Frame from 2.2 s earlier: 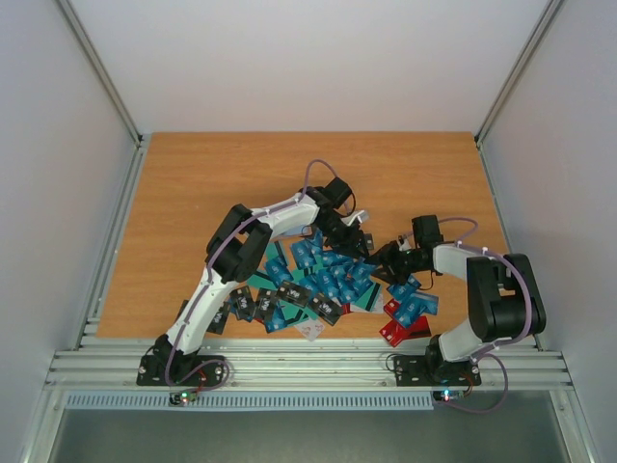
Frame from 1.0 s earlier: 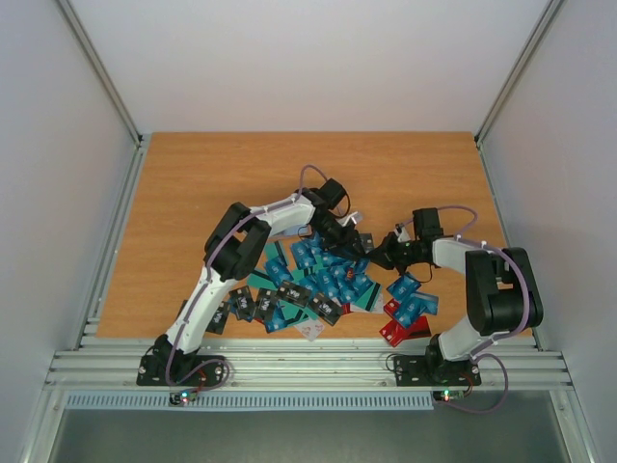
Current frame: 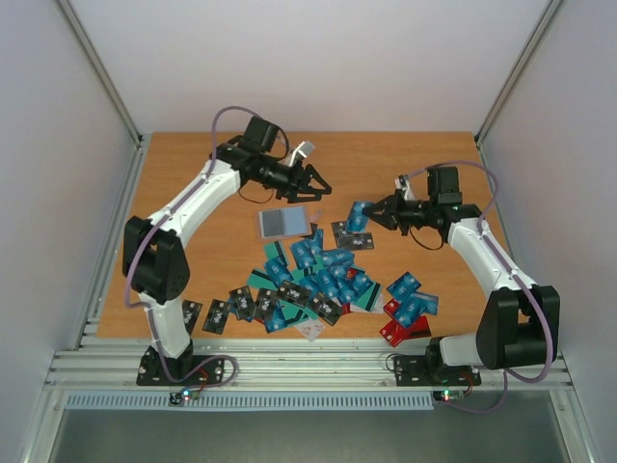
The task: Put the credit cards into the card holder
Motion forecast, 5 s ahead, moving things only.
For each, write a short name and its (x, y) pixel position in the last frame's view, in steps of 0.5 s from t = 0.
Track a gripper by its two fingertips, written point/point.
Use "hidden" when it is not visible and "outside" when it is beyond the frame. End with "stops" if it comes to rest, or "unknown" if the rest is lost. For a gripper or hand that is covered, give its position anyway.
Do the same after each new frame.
blue VIP credit card: (359, 216) (343, 199) (327, 183) (325, 181) (321, 181) (301, 188) (280, 197) (280, 202) (278, 207) (276, 212) (276, 216)
robot's left gripper: (324, 197)/(332, 191) (325, 193)/(327, 185) (323, 180)/(324, 176) (319, 186)/(320, 185) (319, 184)/(319, 184) (285, 193)/(285, 193) (277, 198)/(277, 198) (279, 204)/(279, 204) (270, 205)/(270, 205) (271, 210)/(271, 210) (275, 220)/(275, 220)
robot's right gripper: (363, 213)/(363, 213) (337, 179)/(337, 179) (330, 178)/(330, 178) (329, 176)/(329, 176) (328, 177)/(329, 178) (318, 187)/(325, 188) (300, 197)/(309, 199) (292, 198)/(300, 200) (286, 201)/(294, 204) (291, 211)/(299, 214) (296, 214)/(304, 216)

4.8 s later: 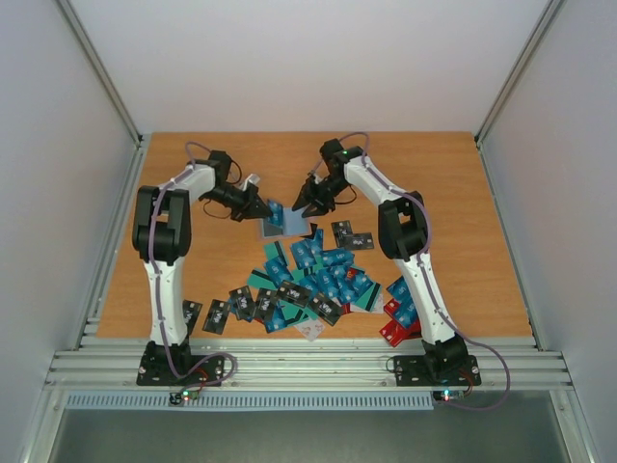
blue VIP credit card: (275, 214) (276, 218) (277, 221) (278, 224) (279, 220) (283, 217) (285, 218) (287, 218) (291, 219) stops
robot's left gripper: (273, 214)/(273, 214) (274, 227)/(274, 227) (272, 229)/(272, 229) (276, 226)/(276, 226) (279, 222)/(279, 222) (282, 219)/(282, 219) (286, 220)/(286, 220) (286, 221)/(286, 221) (288, 221)/(288, 221) (292, 221)/(293, 221) (294, 225)/(299, 221)
robot's right gripper: (294, 212)/(301, 215) (296, 214)/(304, 216) (297, 215)/(304, 217) (296, 215)/(304, 217) (297, 215)/(304, 218) (297, 215)/(304, 218) (300, 214)/(308, 217) (310, 219)/(311, 220) stops

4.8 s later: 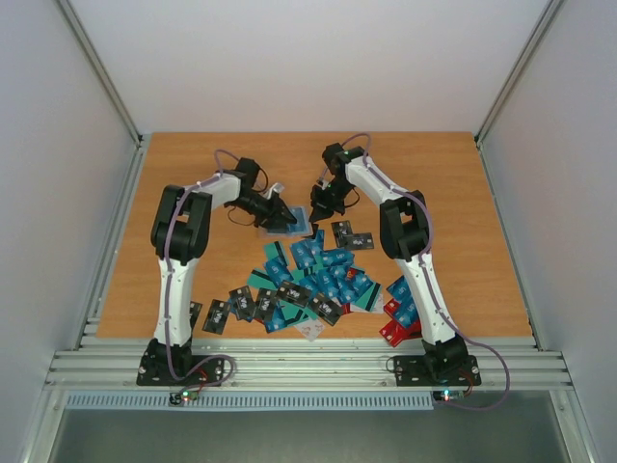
blue VIP credit card: (295, 219) (296, 220) (289, 222) (284, 223) (283, 223) (284, 223) (284, 223) (284, 222) (284, 222) (281, 223) (278, 224)
card holder with clear sleeves: (287, 221) (288, 222) (281, 224) (275, 225) (274, 226) (274, 226) (275, 226) (275, 226) (275, 226) (272, 225) (267, 225)
robot's left gripper: (294, 225)/(298, 222) (294, 225)/(301, 220) (284, 227)/(299, 221) (273, 227)/(294, 221) (281, 219)/(283, 219) (280, 223)/(280, 223) (280, 226)/(280, 226) (280, 226)/(280, 226) (280, 226)/(280, 226) (281, 223)/(281, 223) (275, 211)/(275, 211)
robot's right gripper: (310, 221)/(310, 221) (310, 221)/(310, 221) (308, 221)/(308, 221) (305, 215)/(305, 215) (294, 206)/(298, 207) (289, 216)/(293, 217) (290, 221)/(295, 223) (289, 222)/(294, 223) (288, 224)/(292, 225) (286, 227)/(289, 228) (283, 226)/(287, 227)

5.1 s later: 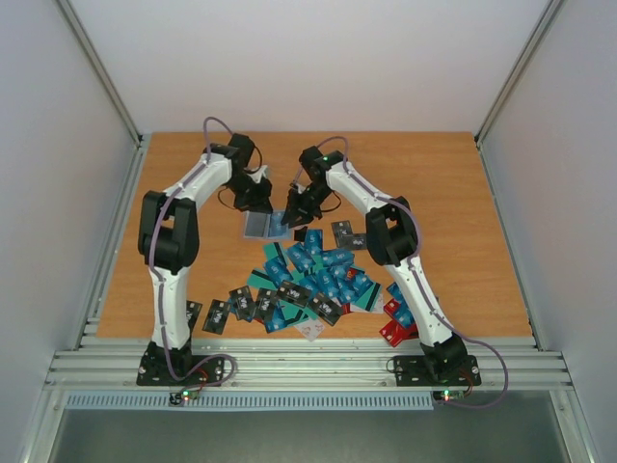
blue VIP credit card: (278, 224) (278, 225) (278, 226) (267, 225) (258, 224) hidden hidden hidden hidden hidden (257, 224)
robot's left gripper: (273, 210)/(273, 210) (254, 225)/(254, 225) (243, 227)/(243, 227) (237, 226)/(237, 226) (233, 216)/(233, 216) (243, 210)/(247, 209) (291, 251)/(295, 251) (303, 275)/(314, 278) (306, 287)/(317, 289) (305, 295)/(316, 298) (304, 305)/(316, 306)
robot's right gripper: (283, 226)/(287, 226) (277, 218)/(282, 219) (270, 220)/(275, 221) (259, 217)/(267, 220) (246, 204)/(256, 207) (291, 198)/(306, 196) (355, 260)/(373, 262) (342, 293)/(355, 296) (331, 307)/(337, 308) stops

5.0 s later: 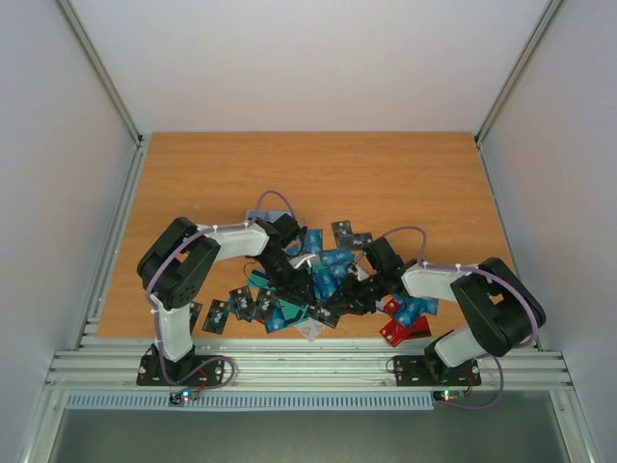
black VIP credit card: (323, 313) (323, 313) (323, 313) (319, 313) (315, 313) (313, 313) (310, 310) (307, 308) (310, 292) (316, 236) (318, 185)
robot's left gripper: (305, 304)/(316, 305) (302, 306)/(314, 307) (304, 307)/(316, 308) (304, 308)/(317, 310) (299, 305)/(314, 308) (301, 306)/(315, 309) (300, 306)/(310, 307) (312, 298)/(318, 299) (311, 294)/(311, 294) (308, 214)/(308, 214) (310, 174)/(310, 174)
robot's right gripper: (329, 306)/(336, 308) (337, 305)/(346, 306) (336, 315)/(342, 316) (332, 315)/(338, 316) (329, 314)/(334, 315) (326, 313)/(331, 314) (324, 311)/(329, 312) (321, 309)/(325, 310) (327, 306)/(335, 307) (324, 226)/(339, 228) (321, 195)/(332, 199)

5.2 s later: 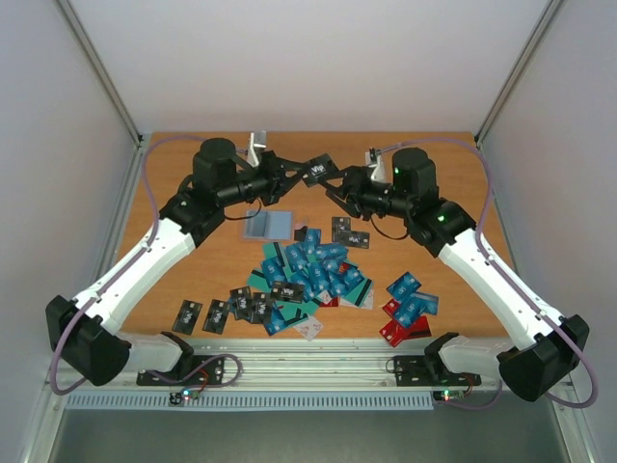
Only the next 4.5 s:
black VIP credit card: (319, 170) (318, 165) (312, 159) (311, 167) (304, 190) (299, 200) (297, 204) (296, 203) (289, 201) (275, 197)
robot's left gripper: (310, 168)/(310, 168) (309, 164)/(309, 164) (304, 173)/(306, 163) (267, 192)/(277, 185) (282, 204)/(285, 201) (287, 196)/(288, 195) (288, 199)/(288, 197) (289, 202)/(289, 200) (289, 201)/(289, 201) (271, 195)/(271, 195)
robot's right gripper: (319, 185)/(328, 189) (317, 170)/(319, 171) (308, 163)/(308, 163) (310, 171)/(310, 171) (308, 194)/(308, 194) (301, 206)/(301, 206) (301, 208)/(301, 208) (300, 207)/(300, 207) (298, 206)/(297, 203) (293, 219)/(302, 221)

